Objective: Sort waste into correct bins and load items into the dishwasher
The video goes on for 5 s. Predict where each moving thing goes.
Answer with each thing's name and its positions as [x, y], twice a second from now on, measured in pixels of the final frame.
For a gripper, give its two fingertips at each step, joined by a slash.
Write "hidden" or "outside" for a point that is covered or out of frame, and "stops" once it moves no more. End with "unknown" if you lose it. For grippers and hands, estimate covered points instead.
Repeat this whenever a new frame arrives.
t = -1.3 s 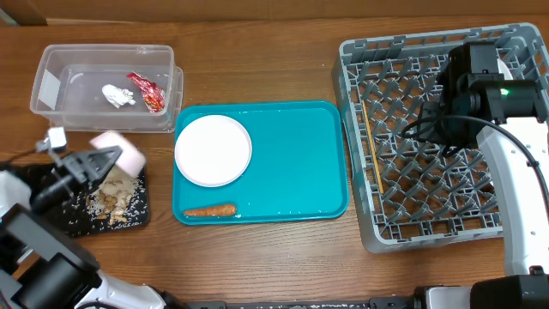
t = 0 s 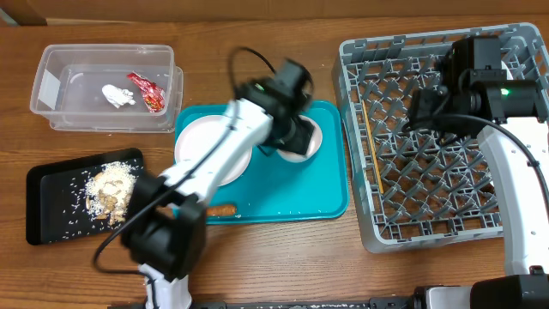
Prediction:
small pink bowl: [298, 139] [301, 140] [303, 141] [315, 117] [421, 92] [505, 73] hidden hidden hidden [436, 101] [436, 101]
pale pink plate: [213, 150] [213, 150] [213, 150] [213, 150] [213, 150] [213, 150] [213, 150] [213, 150] [213, 150] [213, 150] [233, 149]
robot's left gripper: [282, 141]/[307, 146] [157, 106]/[201, 92] [142, 112]/[187, 95] [142, 113]/[187, 96] [142, 114]/[187, 96] [142, 118]/[188, 101] [142, 118]/[188, 100] [142, 118]/[188, 100] [138, 120]/[184, 102] stops
robot's right gripper: [409, 114]/[436, 118] [329, 111]/[353, 109] [314, 149]/[333, 149] [345, 117]/[345, 117] [527, 45]/[527, 45] [506, 89]/[507, 89] [480, 99]/[481, 99] [435, 120]/[448, 123] [339, 75]/[369, 79] [247, 143]/[273, 135] [267, 149]/[270, 148]

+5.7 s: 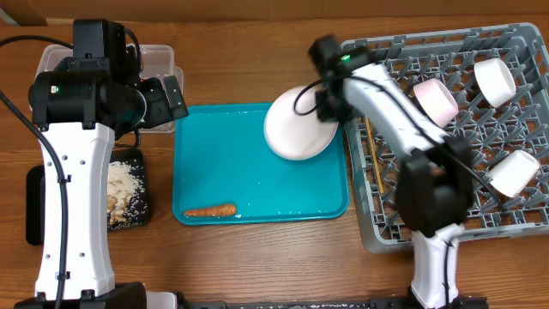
pale pink plate: [300, 123] [357, 80] [398, 86] [397, 85] [398, 92] stops
orange carrot: [210, 210] [210, 210] [210, 210] [210, 210] [210, 210] [210, 210] [210, 210] [210, 210] [210, 210] [213, 205] [173, 194]
robot's left gripper: [134, 122]/[182, 104] [134, 122]/[181, 104] [134, 122]/[181, 105] [134, 122]/[181, 105] [139, 138]/[186, 119] [203, 193]/[237, 164] [219, 217]/[245, 185] [215, 220]/[239, 187] [213, 219]/[237, 187] [212, 213]/[227, 193] [211, 199]/[216, 193]
robot's right gripper: [340, 116]/[340, 116] [465, 49]/[465, 49] [443, 94]/[443, 94] [364, 105]/[390, 106] [445, 80]/[482, 96] [472, 101]/[506, 123] stops

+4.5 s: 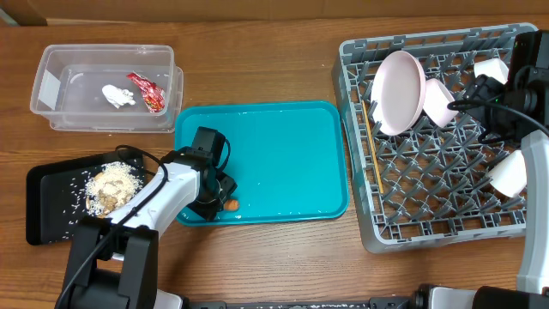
orange carrot: [213, 204] [170, 193] [127, 182] [89, 194] [75, 204] hidden hidden hidden hidden [62, 199] [62, 199]
black tray with food scraps: [88, 196] [88, 196] [88, 196] [88, 196] [88, 196] [88, 196] [87, 195] [85, 192] [82, 183] stops
robot's left gripper: [213, 212]/[226, 194] [209, 198]/[214, 192] [135, 175]/[139, 169] [72, 199]/[75, 193] [77, 218]/[81, 212] [74, 212]/[85, 193] [59, 177]/[59, 177] [70, 177]/[71, 177] [85, 152]/[85, 152] [87, 149]/[87, 149] [168, 131]/[200, 118]
robot's right gripper: [469, 104]/[504, 125] [469, 104]/[504, 125] [469, 103]/[504, 125] [469, 104]/[504, 126] [469, 105]/[504, 126] [469, 105]/[504, 127] [468, 107]/[503, 129] [468, 108]/[503, 129] [468, 108]/[503, 129] [466, 104]/[506, 129] [406, 101]/[449, 112]

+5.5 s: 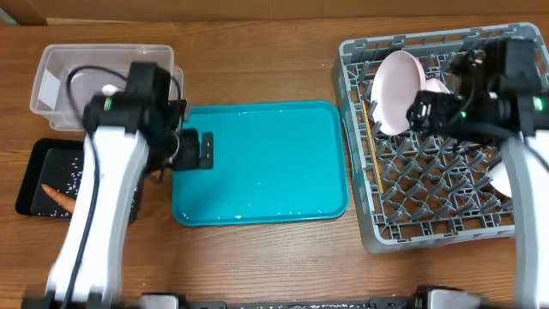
robot's left gripper: [168, 165]/[213, 160] [134, 204]/[184, 193] [133, 215]/[183, 203] [132, 215]/[183, 203] [133, 215]/[183, 203] [133, 215]/[183, 203] [133, 215]/[183, 203] [133, 223]/[183, 211] [133, 185]/[177, 174] [137, 186]/[182, 178] [137, 185]/[182, 178]
robot's right gripper: [407, 117]/[452, 125] [434, 163]/[488, 171] [433, 174]/[487, 183] [425, 191]/[479, 192] [410, 166]/[460, 163] [398, 174]/[443, 172] stops

